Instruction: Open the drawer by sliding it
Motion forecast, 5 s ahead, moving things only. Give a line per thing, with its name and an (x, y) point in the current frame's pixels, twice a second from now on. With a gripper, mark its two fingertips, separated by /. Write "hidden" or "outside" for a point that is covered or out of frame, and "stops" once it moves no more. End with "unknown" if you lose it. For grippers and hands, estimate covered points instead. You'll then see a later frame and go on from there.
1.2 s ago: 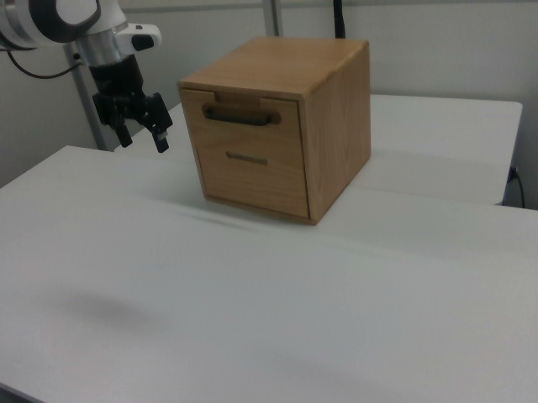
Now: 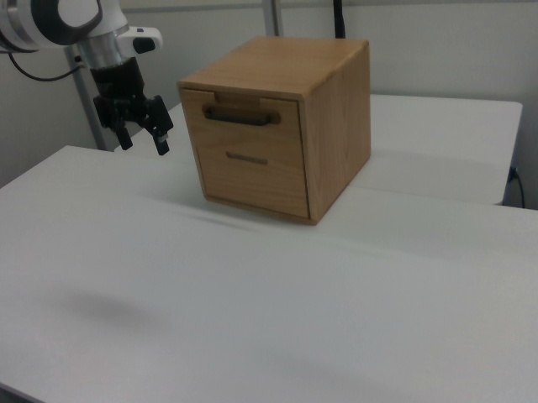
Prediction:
wooden drawer with black handle: (245, 126) (245, 126) (245, 126) (245, 126) (245, 126) (241, 129) (236, 133) (224, 141) (216, 147) (210, 152) (205, 157)
black two-finger robot gripper: (127, 148)/(163, 154) (150, 134)/(177, 140) (173, 120)/(190, 126) (198, 111)/(205, 117) (231, 123)/(225, 130) (231, 130)/(224, 136) (224, 135)/(218, 141) (205, 147)/(199, 153) (183, 149)/(178, 159) (163, 147)/(158, 161) (142, 145)/(138, 163)

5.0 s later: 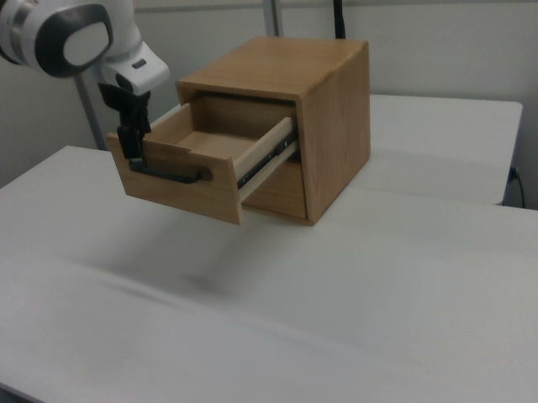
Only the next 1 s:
black two-finger robot gripper: (140, 144)/(136, 164) (138, 141)/(153, 156) (135, 139)/(166, 150)

